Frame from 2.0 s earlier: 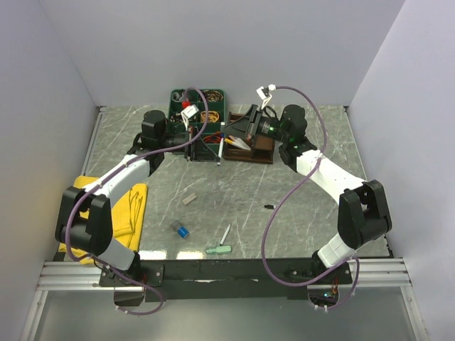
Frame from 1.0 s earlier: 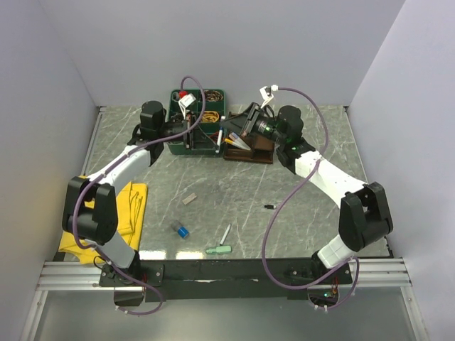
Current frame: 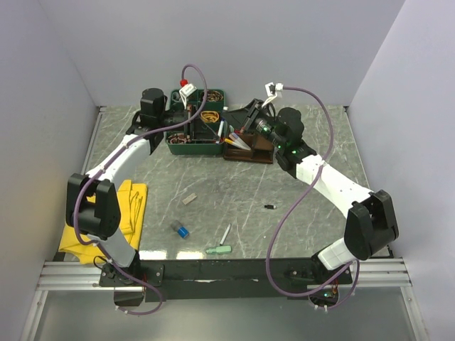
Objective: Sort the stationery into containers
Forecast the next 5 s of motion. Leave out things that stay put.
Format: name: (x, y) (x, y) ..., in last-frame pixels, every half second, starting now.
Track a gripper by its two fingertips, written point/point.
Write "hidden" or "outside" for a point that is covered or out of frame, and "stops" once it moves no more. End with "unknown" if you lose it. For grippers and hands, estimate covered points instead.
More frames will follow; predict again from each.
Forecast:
white marker with blue cap: (221, 126) (220, 128) (219, 129) (222, 136) (232, 144) (238, 144) (238, 141) (238, 141) (238, 141) (238, 141) hidden
white marker with yellow cap: (237, 145) (237, 145) (237, 145) (237, 145) (237, 145) (237, 145) (237, 145) (237, 147) (235, 158) (235, 168) (235, 168)
robot's left gripper: (219, 137)/(219, 137) (219, 139)/(219, 139) (221, 138)/(221, 138) (214, 142)/(214, 143) (201, 133)/(208, 150) (198, 139)/(207, 154) (198, 139)/(208, 151) (198, 139)/(208, 149) (196, 137)/(208, 146) (192, 152)/(206, 158) (174, 158)/(192, 160)
robot's right gripper: (221, 116)/(222, 116) (219, 119)/(220, 118) (216, 118)/(217, 118) (215, 121)/(215, 120) (229, 138)/(230, 138) (236, 137)/(236, 136) (234, 136)/(234, 135) (234, 137)/(235, 136) (236, 139)/(239, 133) (240, 143)/(244, 135) (233, 170)/(232, 163)

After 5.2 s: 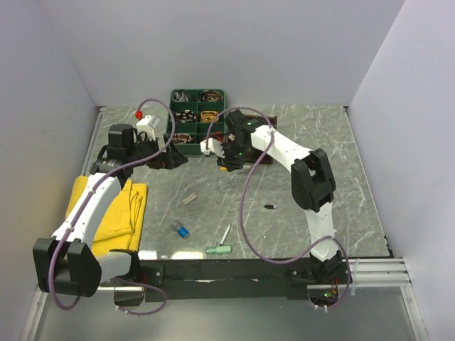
white marker with yellow cap: (235, 168) (235, 168) (234, 160) (232, 151) (230, 142) (233, 135) (237, 133) (240, 138) (241, 141) stops
robot's left gripper: (170, 158)/(187, 159) (167, 160)/(184, 159) (168, 160)/(184, 159) (168, 160)/(184, 158) (171, 157)/(186, 155) (171, 154)/(186, 151) (172, 152)/(187, 149) (174, 151)/(188, 148) (177, 145)/(191, 143) (178, 145)/(192, 143) (179, 146)/(194, 145)
robot's right gripper: (229, 172)/(227, 165) (224, 174)/(223, 167) (227, 173)/(226, 167) (226, 172)/(226, 172) (220, 141)/(220, 141) (229, 127)/(229, 127) (228, 128)/(228, 128) (234, 132)/(234, 132) (236, 135)/(236, 135) (237, 139)/(238, 137) (243, 143)/(245, 138)

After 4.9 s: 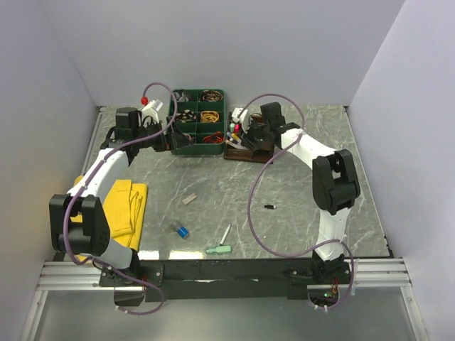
white marker with black tip: (225, 234) (225, 234) (225, 234) (225, 234) (225, 234) (225, 232) (226, 217) (225, 215) (223, 214) (221, 212) (220, 210)
robot's left gripper: (178, 145)/(192, 143) (202, 172)/(220, 181) (213, 223)/(222, 228) (216, 234)/(226, 239) (222, 236)/(229, 240) (224, 239)/(224, 239) (226, 222)/(226, 222) (224, 217)/(224, 217) (222, 216)/(222, 216) (220, 213)/(220, 213) (219, 212)/(219, 212)
robot's right gripper: (242, 144)/(244, 140) (250, 157)/(253, 151) (273, 180)/(277, 174) (284, 175)/(289, 170) (289, 180)/(295, 174) (288, 188)/(294, 181) (278, 215)/(279, 204) (273, 208)/(272, 200) (270, 207)/(269, 199) (269, 210)/(268, 203) (271, 208)/(271, 206)

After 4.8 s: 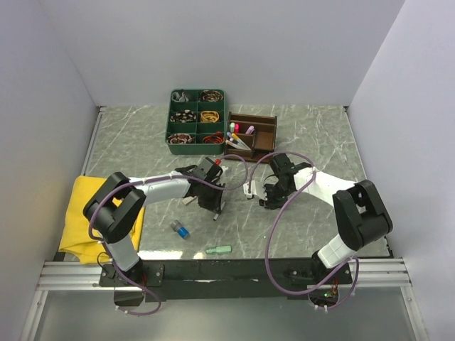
white marker with black tip: (220, 210) (221, 208) (220, 207) (219, 205) (219, 201) stops
black marker cap: (270, 207) hidden (251, 192) (243, 190) (236, 189) (234, 190) stops
robot's left gripper: (219, 212)/(219, 212) (224, 208)/(224, 208) (215, 207)/(215, 207) (216, 207)/(216, 207) (217, 201)/(217, 201) stops
robot's right gripper: (271, 209)/(270, 205) (269, 196)/(269, 195) (257, 189)/(257, 188) (243, 187)/(243, 186) (237, 189)/(236, 188) (235, 188)/(235, 187) stops

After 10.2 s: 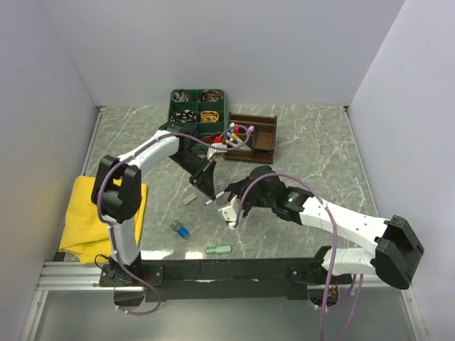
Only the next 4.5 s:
white marker with black tip: (216, 198) (216, 197) (218, 196) (219, 194) (218, 187) (213, 170) (215, 159) (218, 150) (218, 147) (218, 145)
black marker cap: (228, 188) (228, 187) (229, 185) (230, 182) (228, 174) (222, 155) (221, 142) (221, 133) (221, 130) (220, 128)
robot's left gripper: (215, 199)/(215, 199) (216, 198)/(216, 198) (219, 197)/(219, 197) (219, 196)/(219, 196) (217, 192)/(217, 192) (212, 170)/(212, 170) (216, 157)/(216, 157) (218, 152)/(218, 152) stops
robot's right gripper: (229, 189)/(228, 187) (227, 187)/(227, 186) (229, 185)/(229, 184) (230, 183)/(228, 181) (235, 182)/(231, 176) (252, 136)/(257, 128) (232, 145)/(234, 140) (221, 144)/(224, 139) (219, 141)/(222, 137) (215, 141)/(215, 141)

